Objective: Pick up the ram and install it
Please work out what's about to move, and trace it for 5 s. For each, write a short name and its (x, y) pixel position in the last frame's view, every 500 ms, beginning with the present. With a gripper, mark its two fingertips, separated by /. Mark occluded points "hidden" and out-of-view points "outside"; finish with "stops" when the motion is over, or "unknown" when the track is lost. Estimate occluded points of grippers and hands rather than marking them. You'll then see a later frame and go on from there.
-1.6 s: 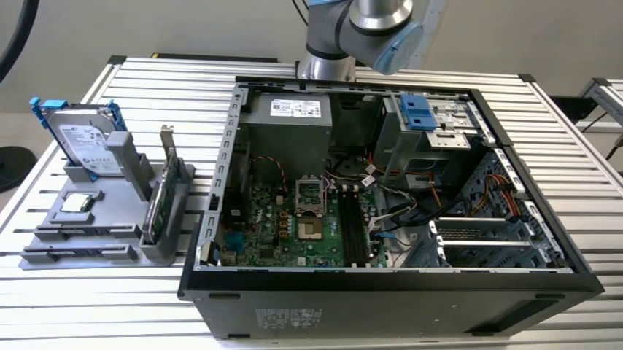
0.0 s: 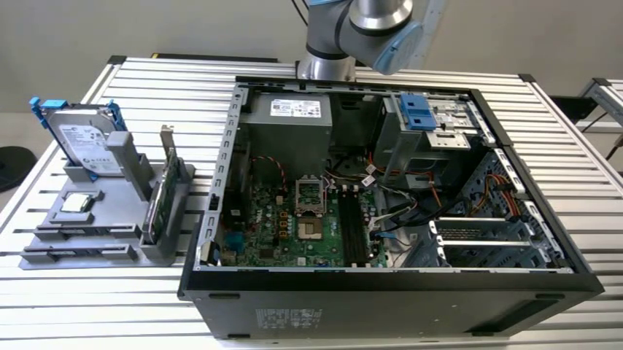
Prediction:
gripper: outside outside outside outside outside outside outside outside outside/(12, 141) stops

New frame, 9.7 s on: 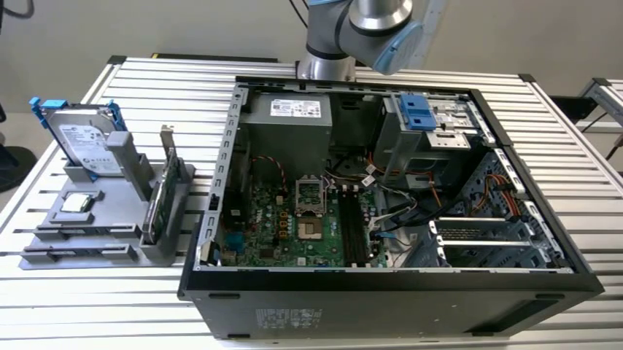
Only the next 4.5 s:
gripper: outside/(12, 151) outside/(12, 153) outside/(12, 155) outside/(13, 157) outside/(14, 159) outside/(16, 161) outside/(18, 163) outside/(20, 165) outside/(23, 168) outside/(25, 170)

